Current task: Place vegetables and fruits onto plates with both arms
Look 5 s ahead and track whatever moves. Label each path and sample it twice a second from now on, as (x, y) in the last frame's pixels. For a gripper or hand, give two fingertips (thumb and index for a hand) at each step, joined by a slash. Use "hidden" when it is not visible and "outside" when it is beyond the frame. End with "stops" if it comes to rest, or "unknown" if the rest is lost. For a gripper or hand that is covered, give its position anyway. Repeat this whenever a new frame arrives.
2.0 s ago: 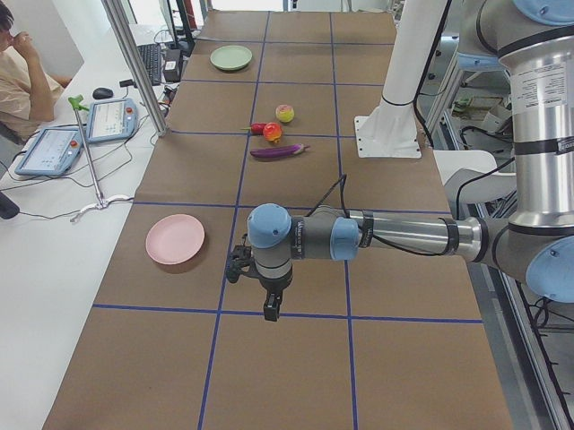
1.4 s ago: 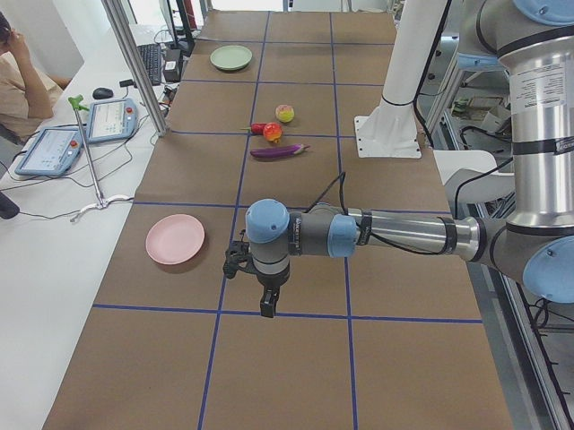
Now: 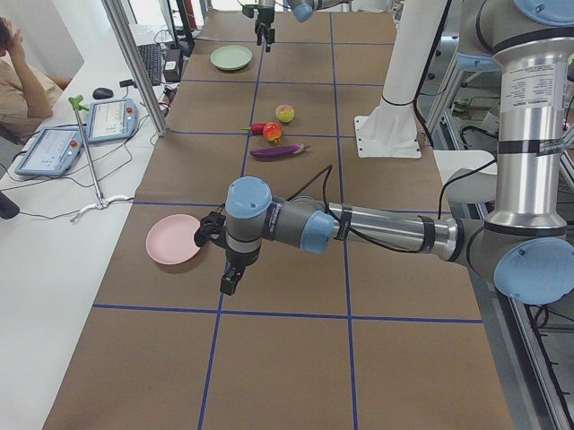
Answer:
yellow-green peach: (284, 113) (284, 113) (284, 113) (282, 110) (279, 107) (277, 103) (255, 76) (241, 57) (237, 51) (242, 56) (242, 56)
person's hand: (9, 33)/(6, 21) (5, 36)/(5, 27) (1, 38)/(3, 33) (1, 41)/(2, 35) (0, 43)/(2, 38) (0, 45)/(2, 40) (0, 42)/(2, 37) (0, 42)/(2, 37) (0, 42)/(2, 37) (0, 37)/(2, 29) (0, 37)/(3, 29)
robot's right gripper: (268, 54)/(260, 48) (280, 90)/(275, 81) (286, 110)/(284, 99) (286, 116)/(283, 104) (288, 119)/(285, 106) (281, 110)/(279, 100) (256, 77)/(252, 69) (241, 53)/(235, 46) (242, 53)/(235, 46) (239, 56)/(234, 48) (238, 76)/(237, 68)

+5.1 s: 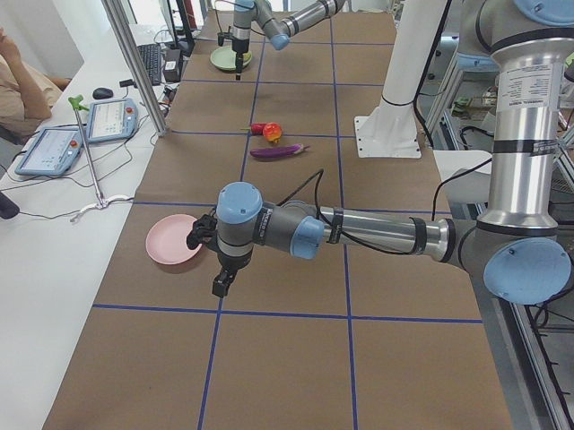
red-orange pomegranate: (273, 132) (273, 132) (273, 132) (275, 133) (276, 133) (276, 133) (269, 124) (255, 107) (242, 90) (232, 73) (224, 55)
robot's left gripper: (224, 292)/(240, 265) (224, 293)/(241, 265) (224, 296)/(241, 269) (224, 298)/(241, 270) (224, 300)/(241, 272) (224, 300)/(240, 272) (220, 306)/(238, 278) (218, 304)/(236, 276) (213, 296)/(229, 268) (211, 288)/(225, 260) (211, 287)/(226, 258)
robot's right gripper: (239, 82)/(239, 74) (253, 114)/(254, 103) (268, 130)/(269, 116) (270, 133)/(271, 119) (270, 133)/(271, 119) (273, 135)/(274, 121) (274, 137)/(275, 123) (268, 130)/(269, 119) (241, 95)/(241, 86) (224, 64)/(221, 56) (223, 55)/(220, 48)

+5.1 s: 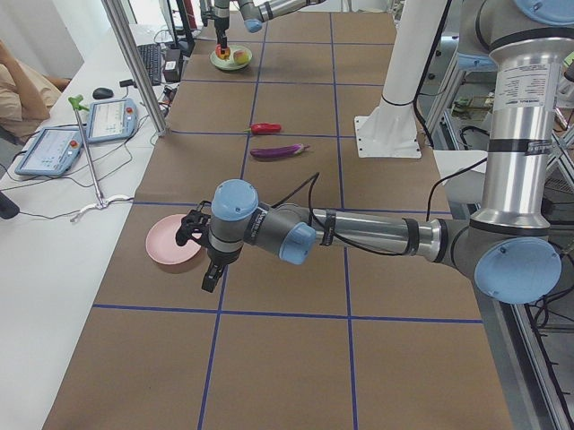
purple eggplant: (278, 151) (278, 151) (278, 151) (278, 151) (278, 151) (278, 151) (278, 151) (273, 148) (266, 145) (240, 173) (210, 207)
robot's left gripper: (211, 286)/(226, 258) (213, 276)/(227, 248) (221, 239)/(235, 213) (242, 192)/(248, 170) (266, 161)/(266, 144) (273, 153)/(271, 139) (273, 160)/(272, 147) (274, 157)/(273, 151) (264, 151)/(264, 145) (221, 158)/(224, 152) (178, 208)/(185, 202)
robot's right gripper: (223, 54)/(220, 46) (223, 51)/(222, 43) (231, 48)/(229, 40) (237, 51)/(234, 43) (239, 54)/(237, 45) (239, 54)/(237, 46) (240, 55)/(237, 47) (240, 55)/(237, 47) (240, 55)/(238, 47) (241, 56)/(239, 48) (245, 58)/(243, 50)

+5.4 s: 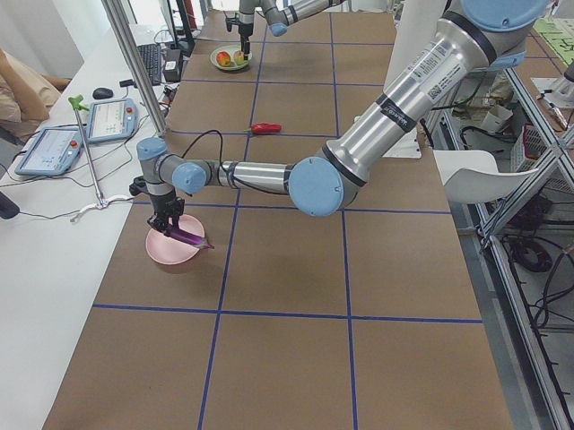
purple eggplant: (184, 236) (180, 243) (177, 248) stops
red chili pepper: (265, 128) (265, 128) (265, 128) (265, 128) (265, 128) (265, 128) (261, 126) (240, 143) (208, 177) (176, 211) (174, 221)
robot's left gripper: (169, 235)/(177, 228) (168, 216)/(183, 200) (214, 166)/(218, 150) (251, 135)/(249, 121) (266, 130)/(263, 118) (269, 133)/(266, 122) (266, 131)/(265, 127) (244, 124)/(244, 119) (207, 161)/(210, 156) (174, 216)/(180, 211) (159, 227)/(175, 215)

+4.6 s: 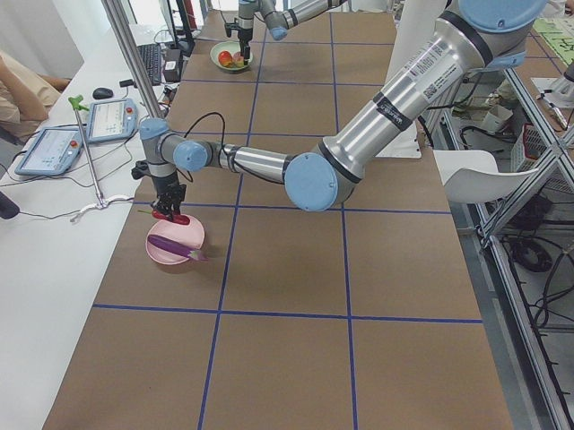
red chili pepper: (170, 217) (175, 222) (179, 226) stops
robot's left gripper: (171, 222)/(177, 216) (159, 226)/(176, 212) (170, 235)/(185, 215) (186, 264)/(199, 237) (246, 302)/(251, 270) (296, 305)/(294, 272) (290, 310)/(289, 278) (275, 307)/(278, 274) stops
robot's right gripper: (246, 65)/(243, 57) (245, 64)/(242, 56) (242, 39)/(240, 32) (255, 11)/(253, 3) (275, 3)/outside (280, 3)/outside (283, 4)/outside (287, 4)/outside stops

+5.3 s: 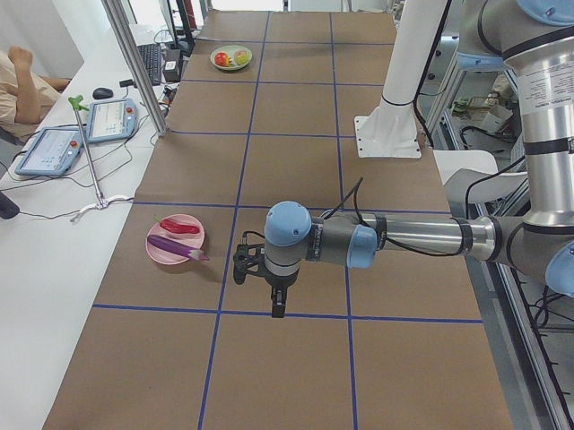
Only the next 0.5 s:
person's hand: (11, 54)/(14, 47) (64, 84)/(69, 91)

